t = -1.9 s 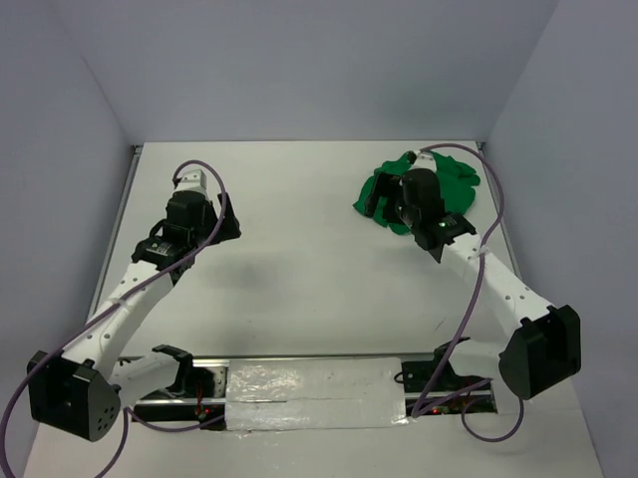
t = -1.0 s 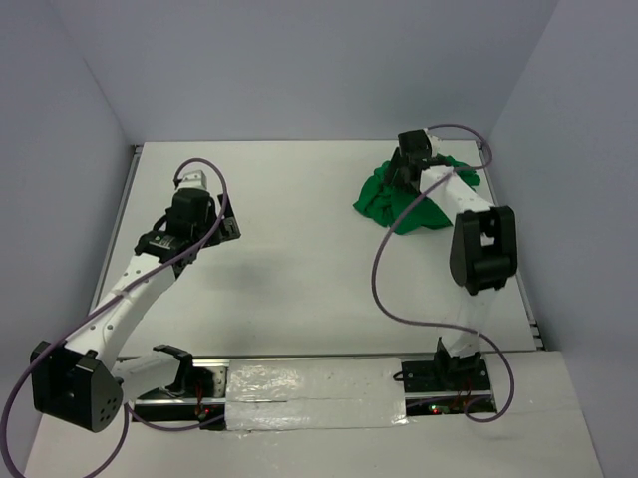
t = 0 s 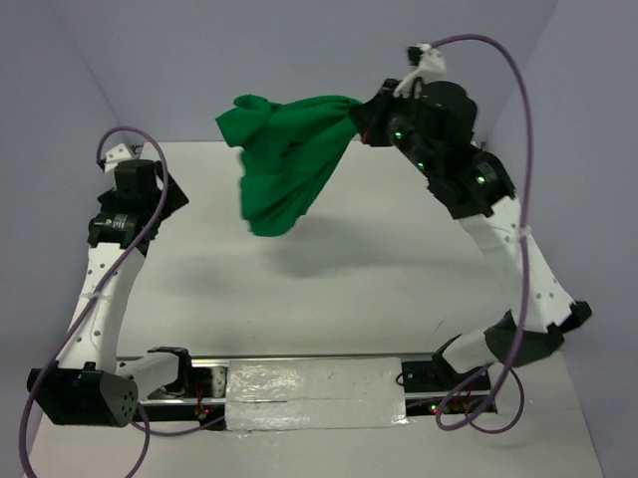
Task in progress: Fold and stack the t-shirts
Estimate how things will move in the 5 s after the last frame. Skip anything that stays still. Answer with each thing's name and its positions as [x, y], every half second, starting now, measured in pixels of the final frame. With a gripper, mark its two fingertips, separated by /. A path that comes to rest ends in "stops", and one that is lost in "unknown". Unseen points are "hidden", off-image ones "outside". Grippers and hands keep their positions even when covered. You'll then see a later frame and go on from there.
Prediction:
green t-shirt: [284, 156] [367, 220] [348, 207] [340, 202] [340, 202] [333, 159] [279, 141] [279, 225] [280, 230] stops
robot's left gripper: [144, 214]/[176, 194] [141, 213]/[172, 192] [202, 225]/[229, 209] [281, 222]/[308, 213] [295, 214]/[307, 212] [317, 179]/[317, 179] [243, 70]/[243, 70] [270, 138]/[280, 132] [225, 196]/[249, 180] [164, 272]/[179, 247] [175, 271]/[188, 247]
robot's right gripper: [351, 110]/[351, 110] [333, 143]/[333, 143] [296, 207]/[328, 202] [351, 245]/[377, 250] [344, 246]/[353, 248] [357, 175]/[357, 175] [368, 54]/[368, 54] [358, 172]/[358, 172] [349, 183]/[377, 190] [234, 274]/[259, 263] [204, 266]/[228, 257]

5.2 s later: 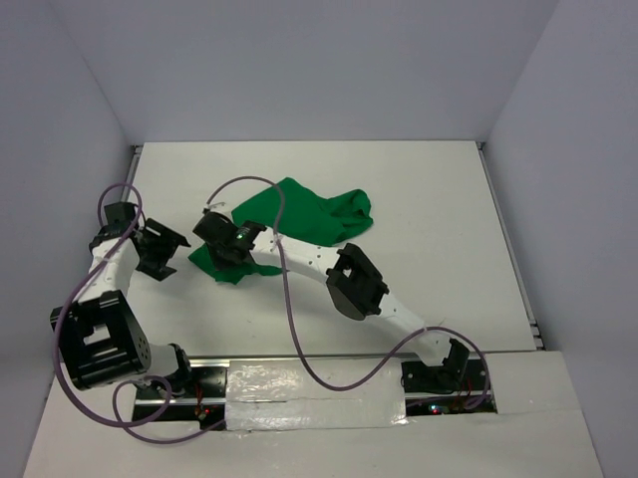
green t-shirt: [280, 230] [282, 230] [289, 228] [303, 243] [303, 243] [303, 244] [302, 245] [304, 251] [303, 257] stops
robot's left gripper: [175, 269]/[188, 245] [176, 267]/[189, 243] [190, 261]/[205, 239] [203, 257]/[220, 236] [213, 290]/[234, 269] [231, 285]/[240, 274] [227, 276]/[227, 276] [224, 290]/[226, 289] [244, 319]/[268, 306] [234, 324]/[260, 308] [246, 328]/[266, 312]
robot's right gripper: [219, 266]/[228, 263] [247, 250]/[247, 250] [360, 239]/[360, 239] [408, 246]/[408, 246] [399, 254]/[399, 254] [395, 255]/[395, 255] [396, 254]/[396, 254] [408, 248]/[408, 248] [409, 248]/[409, 248] [405, 249]/[405, 249] [402, 249]/[402, 249]

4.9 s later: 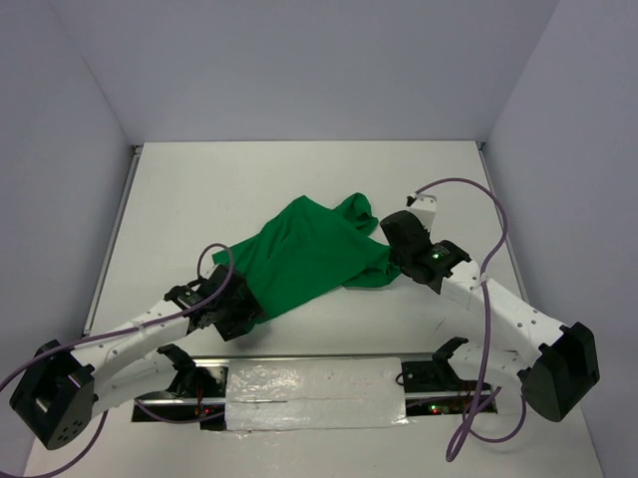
green t-shirt: [303, 257] [303, 257] [313, 249] [347, 194] [335, 197] [327, 178] [334, 106] [313, 206] [311, 225] stops
robot's left gripper: [245, 331]/[265, 315] [251, 319]/[251, 319] [245, 288]/[245, 288] [211, 155]/[211, 155] [230, 118]/[230, 118] [220, 88]/[220, 88] [199, 105]/[199, 105] [208, 270]/[227, 253] [191, 269]/[210, 245] [209, 293]/[224, 267] [215, 271]/[215, 271]
robot's right gripper: [403, 249]/[403, 249] [401, 248]/[401, 248] [415, 241]/[415, 241] [519, 133]/[519, 133] [490, 80]/[490, 80] [418, 30]/[418, 30] [449, 59]/[449, 59] [380, 255]/[394, 256] [381, 274]/[408, 283] [377, 303]/[398, 322] [384, 297]/[388, 302]

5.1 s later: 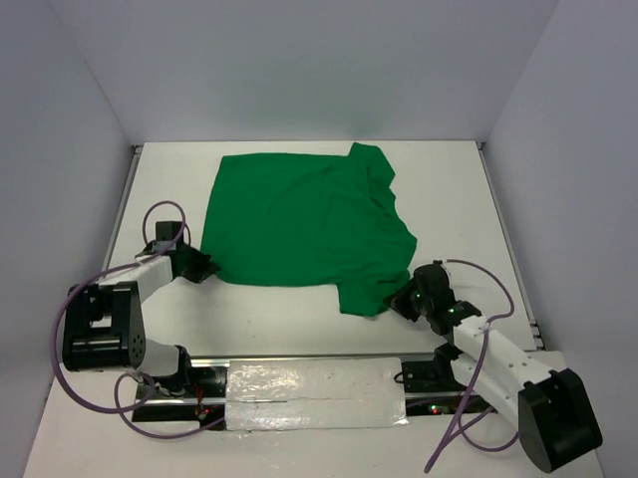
green t-shirt: [311, 225] [314, 205] [341, 196] [344, 246] [317, 270] [300, 252] [289, 214] [286, 175] [291, 206] [295, 237] [296, 249]
robot's left gripper: [215, 269]/[215, 269] [196, 204]/[196, 204] [149, 131]/[149, 131] [145, 148]/[145, 148] [202, 209]/[202, 209] [187, 202]/[187, 202] [174, 178]/[174, 178] [127, 109]/[127, 109] [141, 125]/[141, 125] [186, 192]/[186, 192] [184, 196]/[184, 196]
robot's right gripper: [386, 300]/[386, 300] [419, 215]/[419, 215] [539, 150]/[539, 150] [589, 154]/[589, 154] [420, 140]/[420, 140] [361, 130]/[361, 130] [359, 125]/[359, 125] [508, 95]/[508, 95] [586, 118]/[586, 118] [437, 117]/[437, 117] [370, 137]/[370, 137]

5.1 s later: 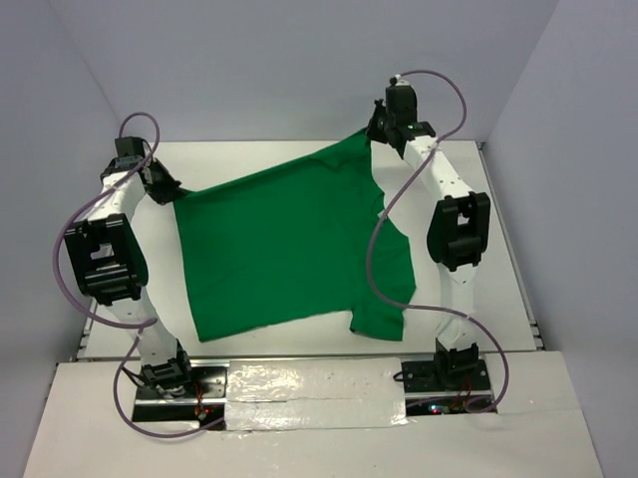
green t-shirt: [295, 247] [295, 256] [295, 262] [296, 263] [297, 263] [297, 263] [297, 263] [298, 262] [301, 256] [304, 251] [305, 248]
robot's left gripper: [183, 194]/[183, 194] [181, 202]/[181, 202] [181, 221]/[181, 221] [183, 235]/[183, 235] [172, 263]/[194, 240] [178, 238]/[197, 218] [186, 246]/[204, 226] [187, 241]/[204, 221] [187, 220]/[204, 200] [184, 212]/[203, 191] [161, 222]/[184, 198]
robot's right gripper: [368, 131]/[368, 131] [374, 173]/[374, 173] [380, 203]/[380, 203] [383, 224]/[383, 224] [376, 223]/[400, 231] [366, 178]/[390, 186] [373, 198]/[374, 198] [384, 205]/[384, 205] [385, 188]/[385, 188] [380, 180]/[404, 193] [394, 196]/[416, 206]

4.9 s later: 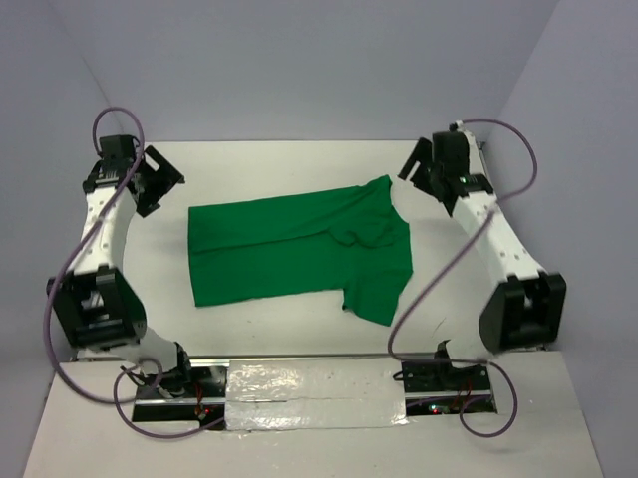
robot's left gripper: [160, 204]/[183, 181] [174, 268]/[197, 245] [181, 298]/[199, 273] [181, 297]/[199, 272] [181, 296]/[199, 271] [181, 296]/[200, 271] [181, 297]/[201, 271] [184, 310]/[199, 283] [201, 307]/[204, 301] [206, 296]/[206, 296] [205, 296]/[205, 296]
robot's right gripper: [402, 173]/[426, 186] [355, 246]/[378, 249] [360, 256]/[381, 259] [341, 245]/[357, 247] [340, 238]/[350, 239] [346, 240]/[346, 240] [338, 253]/[357, 254] [370, 256]/[396, 263] [384, 302]/[406, 316] [382, 309]/[393, 317] [390, 309]/[390, 309]

